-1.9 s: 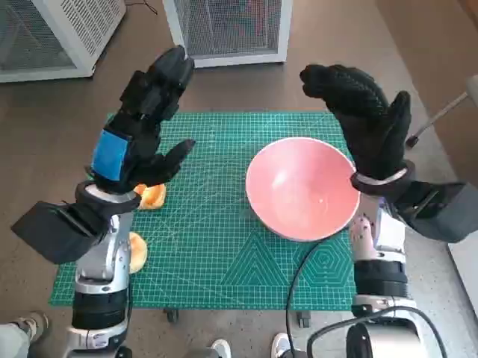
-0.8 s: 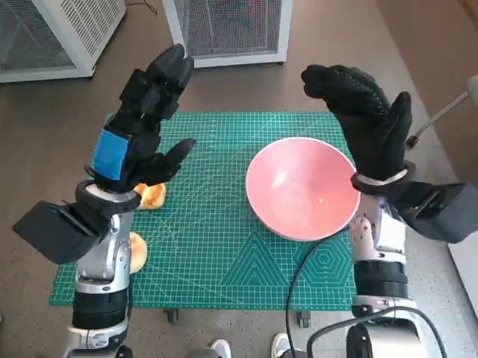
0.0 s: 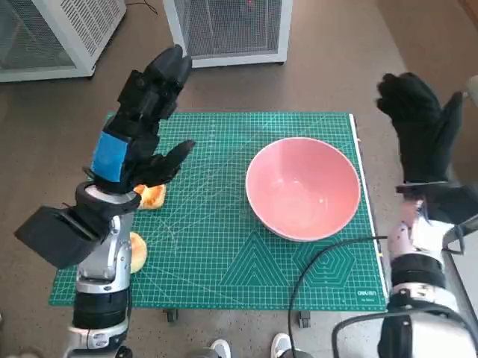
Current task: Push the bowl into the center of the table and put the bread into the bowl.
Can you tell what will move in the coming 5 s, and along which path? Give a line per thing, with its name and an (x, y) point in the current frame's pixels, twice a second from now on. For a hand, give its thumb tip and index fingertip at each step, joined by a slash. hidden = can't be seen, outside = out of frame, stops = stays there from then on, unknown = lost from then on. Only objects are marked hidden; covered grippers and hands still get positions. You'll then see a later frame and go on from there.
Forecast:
pink bowl: (302, 189) (302, 189) (302, 189) (302, 189) (289, 193) (268, 195) (250, 196) (243, 198) stops
left robot hand: (193, 142)/(188, 59) (194, 141)/(187, 59) (194, 142)/(187, 60) (191, 145)/(184, 63) (186, 149)/(181, 68) (180, 151)/(172, 70) (174, 153)/(164, 71) (169, 156)/(158, 74) (167, 156)/(157, 75) (170, 153)/(159, 72) (173, 151)/(161, 68)
right robot hand: (459, 94)/(387, 77) (450, 112)/(391, 105) (414, 138)/(375, 135) (382, 147)/(350, 147) (361, 146)/(330, 147) (341, 138)/(309, 140) (323, 131)/(292, 133) (319, 126)/(287, 129) (335, 118)/(294, 118) (377, 106)/(302, 92) (413, 101)/(307, 75)

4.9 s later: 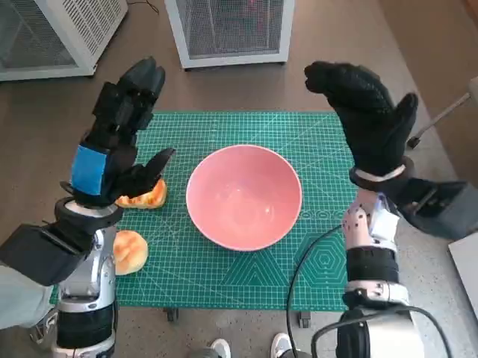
long striped bread: (138, 192) (138, 192) (138, 192) (138, 192) (138, 192) (138, 192) hidden (138, 192) (137, 188) (136, 186) (139, 177)
left robot hand: (173, 150)/(161, 69) (173, 153)/(162, 65) (148, 178)/(143, 88) (130, 195)/(133, 113) (126, 200)/(135, 132) (130, 205)/(141, 144) (139, 208)/(151, 156) (143, 209)/(156, 166) (143, 206)/(156, 168) (143, 204)/(154, 169) (145, 195)/(157, 160)
right robot hand: (412, 95)/(308, 70) (418, 124)/(305, 92) (413, 124)/(300, 93) (409, 124)/(297, 94) (408, 124)/(298, 95) (409, 125)/(300, 96) (411, 126)/(302, 97) (413, 126)/(304, 96) (415, 129)/(306, 98) stops

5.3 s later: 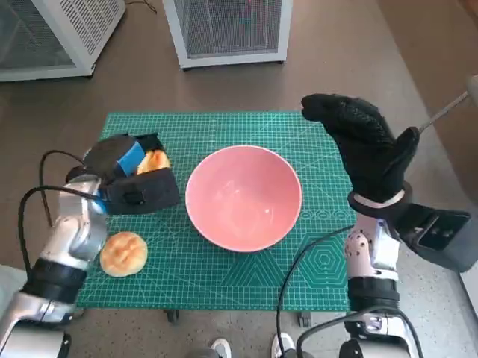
long striped bread: (143, 166) (164, 150) (193, 159) (221, 179) (243, 197) (242, 203) (242, 210) (244, 207) (246, 203) stops
left robot hand: (148, 183)/(161, 148) (170, 173)/(192, 133) (197, 182)/(225, 142) (221, 199)/(253, 165) (238, 214)/(273, 180) (228, 223)/(261, 169) (218, 231)/(249, 157) (175, 247)/(193, 156) (134, 270)/(142, 173) (121, 296)/(131, 203) (128, 301)/(135, 214)
right robot hand: (413, 129)/(304, 101) (412, 130)/(303, 102) (413, 131)/(304, 103) (415, 132)/(305, 104) (417, 133)/(307, 105) (415, 136)/(308, 108) (414, 138)/(308, 111) (415, 141)/(309, 113) (416, 141)/(309, 114) stops

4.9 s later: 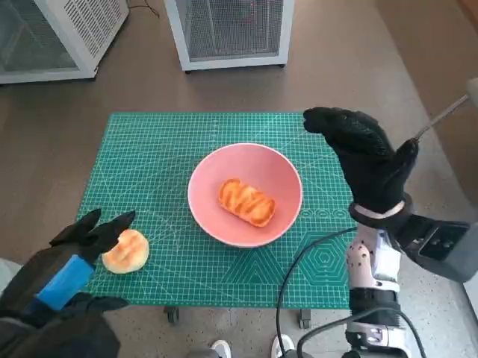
round bread bun: (124, 253) (124, 253) (124, 253) (124, 253) (124, 253) (126, 251) (129, 242) (134, 214) (148, 187) (197, 164) (232, 165)
left robot hand: (126, 303)/(134, 214) (133, 292)/(142, 216) (138, 281)/(147, 218) (138, 276)/(146, 221) (137, 272)/(146, 224) (137, 269)/(148, 229) (139, 260)/(152, 226) (144, 233)/(158, 198) (157, 207)/(173, 171) (200, 185)/(224, 149) (232, 185)/(260, 154)
right robot hand: (414, 141)/(305, 114) (414, 141)/(305, 116) (415, 141)/(308, 117) (414, 145)/(307, 120) (415, 147)/(308, 121) (414, 148)/(307, 121) (413, 149)/(307, 122) (412, 149)/(306, 123) (412, 149)/(306, 123) (412, 150)/(307, 123) (416, 151)/(312, 124)

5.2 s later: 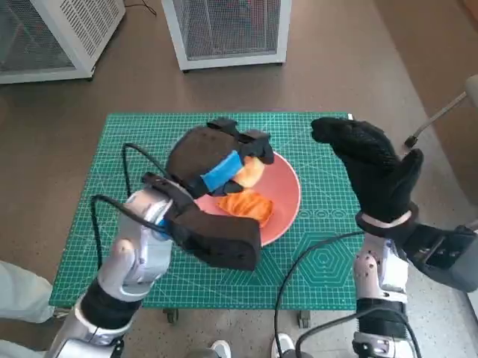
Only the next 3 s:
round bread bun: (242, 168) (240, 173) (244, 175) (253, 179) stops
left robot hand: (240, 188)/(270, 159) (239, 193)/(267, 166) (242, 196)/(274, 151) (243, 187)/(268, 120) (235, 166)/(249, 92) (220, 139)/(222, 70) (204, 111)/(195, 48)
right robot hand: (417, 151)/(314, 124) (420, 154)/(316, 125) (420, 154)/(316, 126) (422, 150)/(316, 121) (423, 136)/(316, 107) (421, 115)/(316, 87) (420, 94)/(315, 67)

